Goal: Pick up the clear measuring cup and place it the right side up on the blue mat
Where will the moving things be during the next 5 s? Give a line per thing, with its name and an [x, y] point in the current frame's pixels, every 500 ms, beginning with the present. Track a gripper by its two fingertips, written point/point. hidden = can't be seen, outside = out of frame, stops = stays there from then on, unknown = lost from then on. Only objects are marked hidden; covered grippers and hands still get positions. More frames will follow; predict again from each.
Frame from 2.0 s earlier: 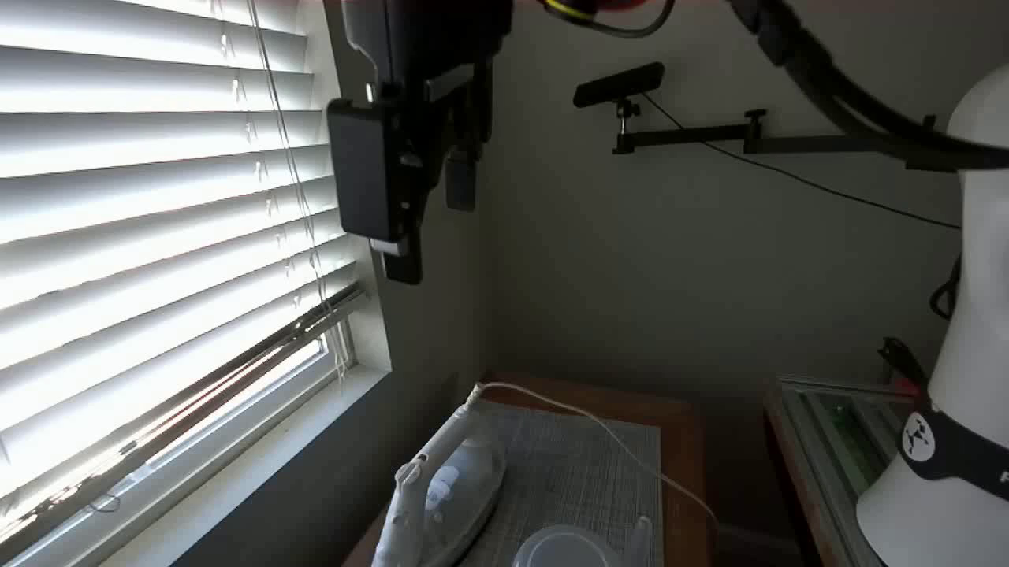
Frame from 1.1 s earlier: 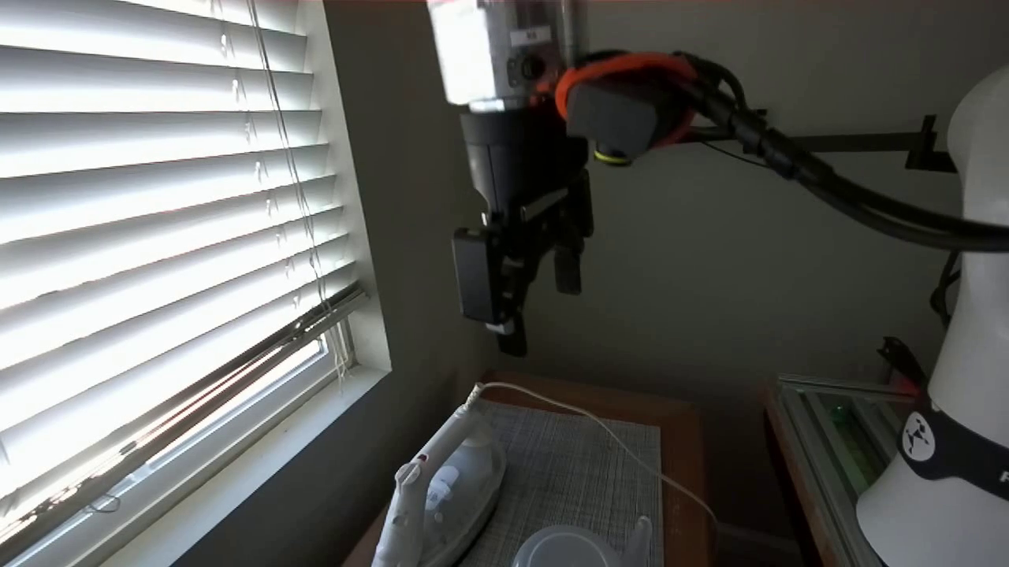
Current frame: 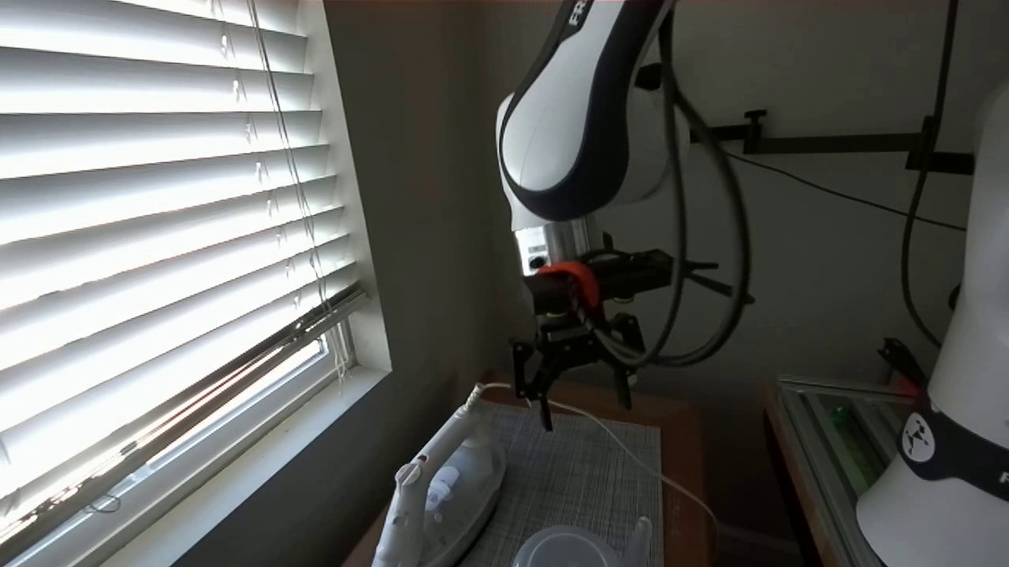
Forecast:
clear measuring cup: [571, 562] [571, 562] [571, 562] [571, 562] [571, 562] [571, 562] [570, 562] [565, 564] [558, 565] [547, 564] [544, 564]
gripper: [622, 405]/[551, 424] [629, 469]/[554, 474] [635, 471]/[560, 476] [653, 492]/[582, 498] [667, 515]/[590, 519] [676, 540]/[598, 542] [660, 557]/[611, 554] [641, 545]/[588, 537] [621, 534]/[559, 520] [585, 520]/[525, 500] [588, 527]/[519, 504]

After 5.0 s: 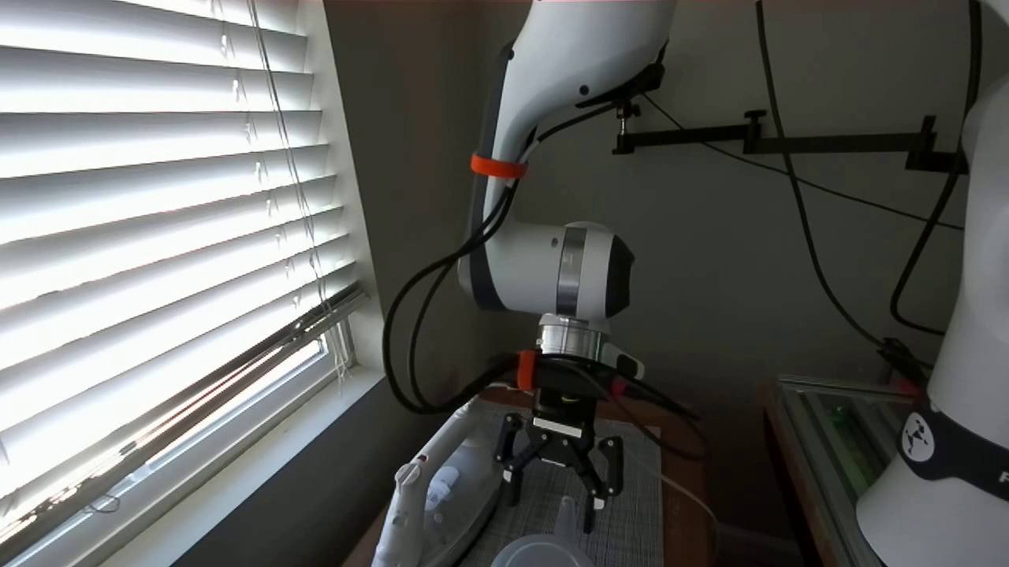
clear measuring cup: [544, 564] [544, 564] [544, 564] [544, 564] [544, 564] [541, 564] [547, 562] [546, 553] [549, 538] [545, 525] [533, 517]
gripper: [588, 527]/[519, 504] [615, 550]/[544, 529] [614, 555]/[548, 536] [594, 549]/[549, 533] [591, 546]/[539, 527] [573, 545]/[545, 535] [568, 541]/[549, 534] [564, 511]/[546, 504] [568, 479]/[550, 471] [561, 456]/[544, 448] [551, 441]/[534, 433]

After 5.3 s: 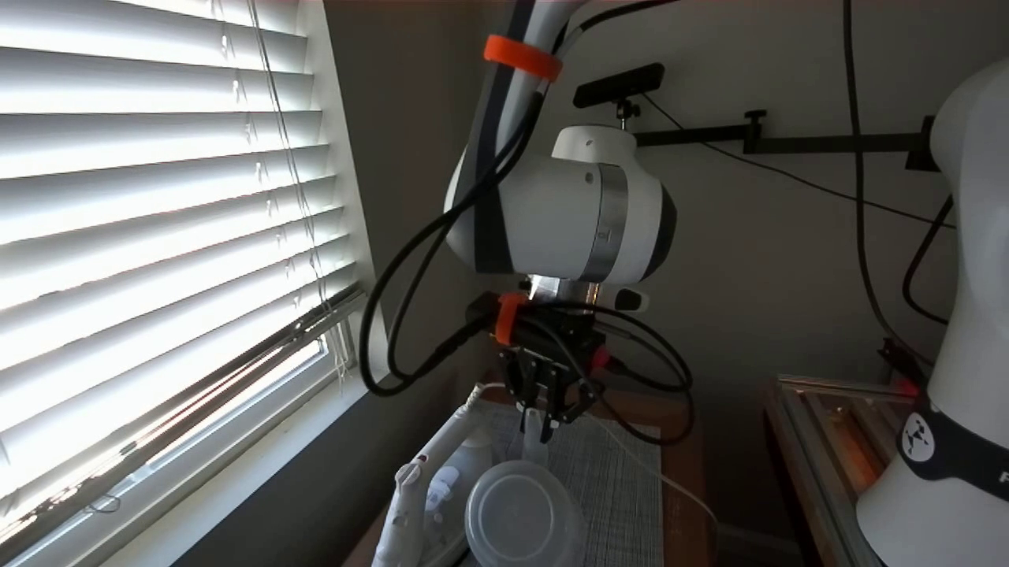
clear measuring cup: [527, 512] [522, 505] [517, 491] [518, 495] [533, 499] [552, 478] [569, 452] [567, 457] [561, 472] [558, 469] [539, 493]
gripper: [545, 437]/[528, 428] [538, 426]/[522, 418] [533, 410]/[516, 402] [534, 414]/[517, 406] [549, 416]/[532, 407] [562, 394]/[544, 384] [583, 364]/[564, 354] [578, 365]/[559, 356] [571, 392]/[553, 383] [567, 380]/[550, 372] [558, 389]/[541, 382]

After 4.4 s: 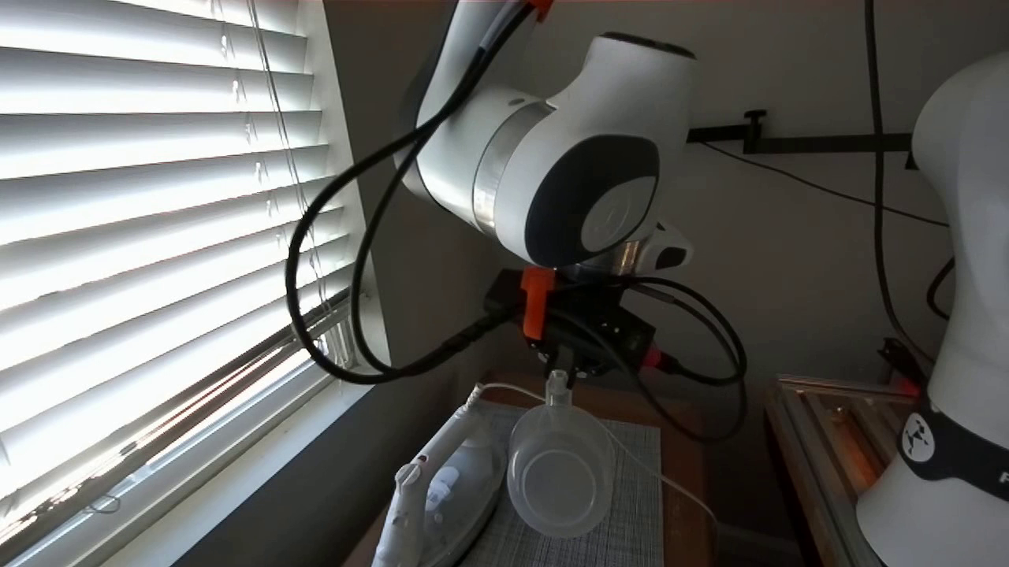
clear measuring cup: [561, 465] [543, 488] [524, 512] [510, 531] stops
gripper: [569, 382]/[551, 373] [560, 388]/[542, 380] [567, 398]/[531, 384] [583, 399]/[519, 375] [592, 407]/[528, 384] [594, 437]/[526, 416] [565, 434]/[497, 423] [555, 442]/[490, 442] [550, 454]/[489, 457] [555, 449]/[511, 460] [550, 468]/[515, 483]

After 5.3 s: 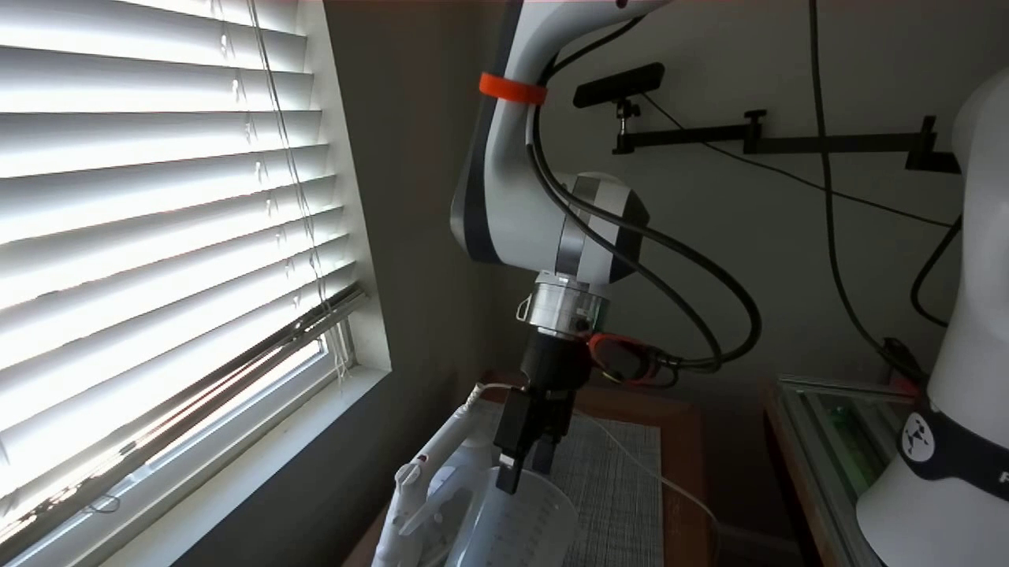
clear measuring cup: [509, 531] [509, 531] [499, 532] [515, 528] [542, 521] [565, 513] [581, 527] [588, 532] [588, 526] [587, 518] [585, 513]
gripper: [543, 471]/[511, 488] [521, 489]/[500, 502] [500, 510]/[493, 513] [504, 514]/[502, 515] [530, 514]/[528, 516] [546, 514]/[543, 517] [567, 528]/[554, 546] [584, 506]/[552, 553] [578, 483]/[544, 537] [556, 471]/[531, 529] [542, 446]/[526, 502]

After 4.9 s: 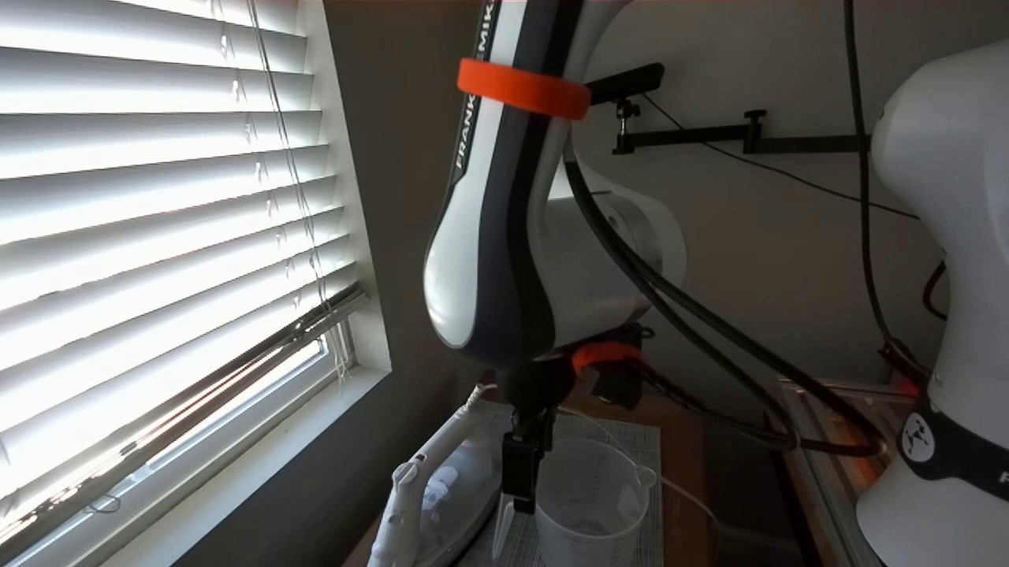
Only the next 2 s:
gripper: [542, 450]/[525, 506] [549, 426]/[541, 478] [552, 408]/[549, 455] [552, 408]/[549, 455] [543, 408]/[543, 456]

